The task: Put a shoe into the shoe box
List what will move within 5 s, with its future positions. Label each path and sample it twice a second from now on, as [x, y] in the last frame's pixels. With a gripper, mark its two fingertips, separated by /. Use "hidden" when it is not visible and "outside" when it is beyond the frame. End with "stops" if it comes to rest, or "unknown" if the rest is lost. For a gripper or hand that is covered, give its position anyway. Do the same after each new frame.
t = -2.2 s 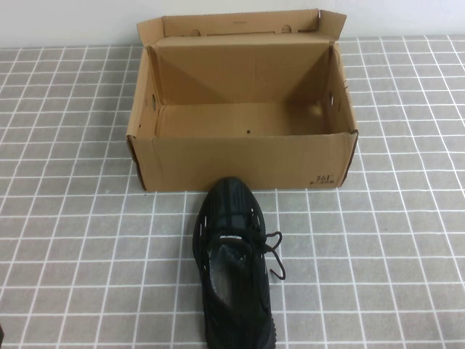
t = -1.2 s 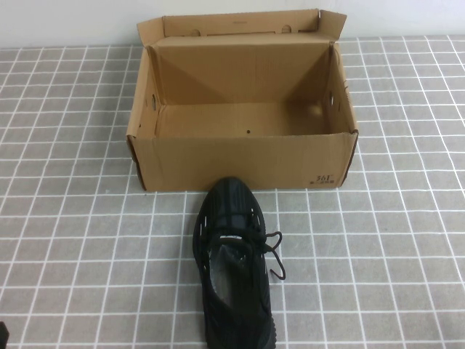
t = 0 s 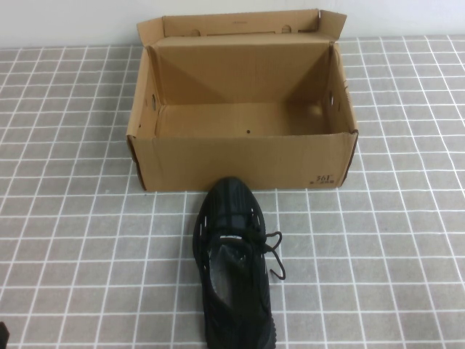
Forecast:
robot's right gripper: outside outside [417, 248]/[417, 248] [267, 283]/[269, 282] [244, 286]/[273, 273] [229, 270]/[257, 257] [232, 274]/[261, 263] [211, 242]/[237, 224] [212, 256]/[232, 235] [236, 273]/[255, 240] [229, 264]/[245, 228]

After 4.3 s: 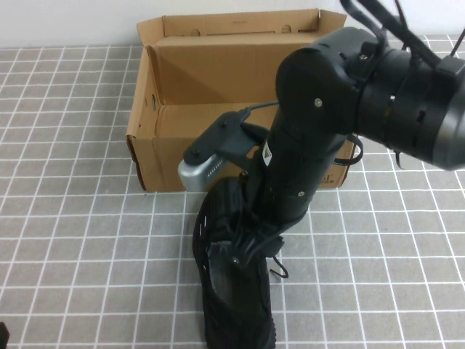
black sneaker: [235, 265] [235, 265] [235, 265] [238, 264] [255, 260] [272, 255] [281, 249] [285, 242] [285, 237] [273, 226] [248, 195]
robot's right gripper: [237, 263]/[255, 239] [231, 273]/[248, 236] [236, 275]/[251, 240] [236, 263]/[245, 244] [240, 252]/[242, 250] [255, 230]/[256, 227] [284, 181]/[286, 178] [280, 173]/[281, 170] [276, 169]/[277, 167] [264, 168]/[266, 166] [255, 138]/[257, 137]

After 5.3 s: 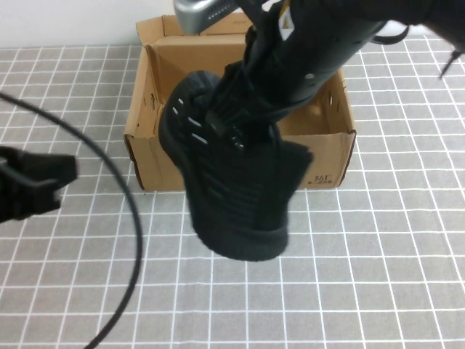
black sneaker: [230, 167] [232, 170] [236, 169] [239, 168] [240, 167] [240, 167] [239, 166] [238, 159] [243, 143] [235, 128] [232, 119]
robot's left gripper: [30, 194]/[30, 194] [144, 188]/[144, 188] [159, 162]/[193, 177] [177, 148]/[218, 159] [185, 139]/[227, 145] [181, 139]/[222, 147] [186, 147]/[226, 153] [168, 143]/[201, 158] [192, 226]/[206, 240] [184, 146]/[195, 158] [187, 115]/[222, 150]
robot's right gripper: [245, 118]/[247, 116] [242, 119]/[245, 118] [243, 122]/[245, 120] [243, 120]/[245, 119] [242, 118]/[244, 116] [252, 119]/[255, 118] [249, 130]/[251, 129] [251, 121]/[253, 120] [253, 105]/[255, 104] [254, 96]/[256, 96] [254, 85]/[256, 85]

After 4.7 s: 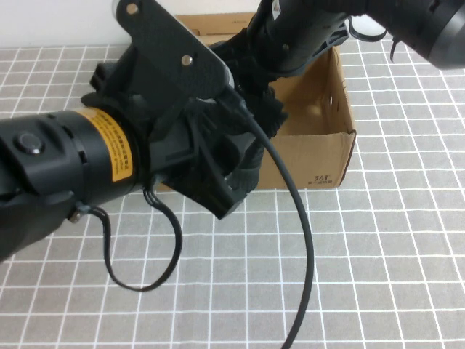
black sneaker: [231, 121] [233, 117] [234, 116] [236, 116] [236, 118] [233, 121] [229, 124] [225, 124] [222, 116] [225, 97] [229, 74]
robot's left gripper: [180, 122]/[215, 159] [185, 123]/[218, 152] [194, 110]/[250, 159] [209, 91]/[256, 149] [217, 100]/[255, 145] [222, 105]/[257, 145] [236, 137]/[252, 157] [210, 149]/[212, 152] [192, 128]/[194, 131] [186, 101]/[188, 104] [187, 64]/[190, 68]
robot's right gripper: [250, 84]/[253, 84] [254, 83]/[256, 83] [253, 80]/[255, 79] [253, 82]/[255, 81] [250, 86]/[253, 86] [249, 92]/[251, 91] [248, 95]/[250, 95] [250, 101]/[253, 100] [246, 101]/[267, 96] [255, 30]/[279, 23] [299, 12]/[317, 7]

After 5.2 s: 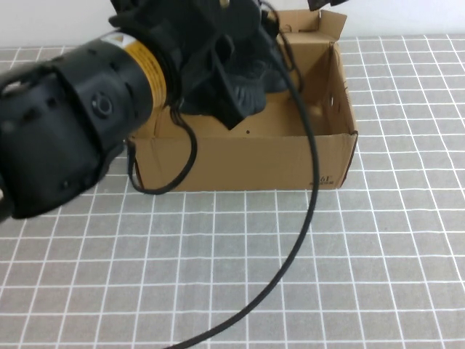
black sneaker: [231, 65] [222, 113] [191, 89] [190, 93] [193, 95] [195, 116] [196, 126] [197, 134] [202, 132] [203, 137] [202, 139]
robot's left gripper: [194, 29]/[197, 33] [199, 93]/[202, 96] [141, 44]/[143, 47] [151, 64]/[153, 67] [157, 69]/[159, 72] [165, 99]/[166, 102] [167, 121]/[168, 125] [165, 128]/[166, 131] [165, 126]/[165, 130] [163, 130]/[163, 134] [162, 131]/[162, 134]
robot's right gripper: [311, 10]/[327, 8] outside outside outside [312, 24]/[325, 22] [277, 41]/[301, 32] [229, 89]/[253, 68] [209, 93]/[234, 76] [215, 62]/[239, 41] [227, 66]/[255, 41] [216, 69]/[247, 51]

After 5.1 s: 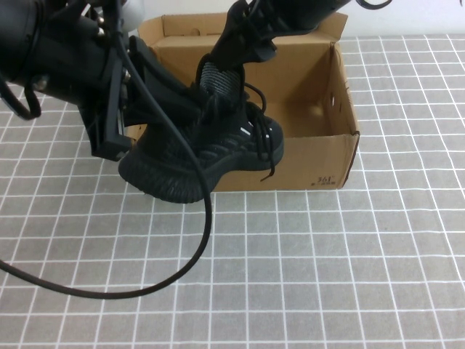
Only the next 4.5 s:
black sneaker: [202, 139] [202, 139] [210, 133] [221, 124] [240, 118] [272, 119] [270, 120] [275, 120] [272, 120] [275, 116]
robot's left gripper: [162, 131]/[162, 134] [162, 131]/[162, 135] [161, 132]/[162, 135] [160, 129]/[161, 132] [159, 94]/[164, 116] [146, 53]/[170, 116] [163, 58]/[196, 112] [198, 81]/[246, 133] [188, 40]/[248, 89] [216, 86]/[264, 131]
robot's right gripper: [215, 69]/[246, 51] [210, 70]/[241, 56] [221, 99]/[243, 86] [222, 98]/[223, 97] [252, 68]/[253, 67] [275, 66]/[276, 65] [273, 68]/[274, 67] [274, 67]/[275, 67] [274, 67]/[275, 67] [283, 61]/[284, 61]

